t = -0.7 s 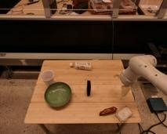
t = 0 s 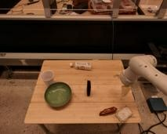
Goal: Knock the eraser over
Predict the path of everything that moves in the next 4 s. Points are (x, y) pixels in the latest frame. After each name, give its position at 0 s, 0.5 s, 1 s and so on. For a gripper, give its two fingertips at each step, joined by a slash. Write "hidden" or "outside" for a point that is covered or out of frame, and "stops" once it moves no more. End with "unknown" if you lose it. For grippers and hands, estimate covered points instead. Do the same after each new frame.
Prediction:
black eraser: (89, 88) (89, 88) (89, 88) (89, 88) (89, 88) (89, 88) (89, 88) (87, 89) (80, 93)
robot's right gripper: (121, 94)/(114, 77) (121, 94)/(114, 77) (121, 94)/(114, 77) (120, 93)/(114, 79) (110, 84)/(108, 80) (98, 81)/(98, 80) (98, 83)/(98, 82) (98, 86)/(97, 85) (79, 87)/(78, 86)

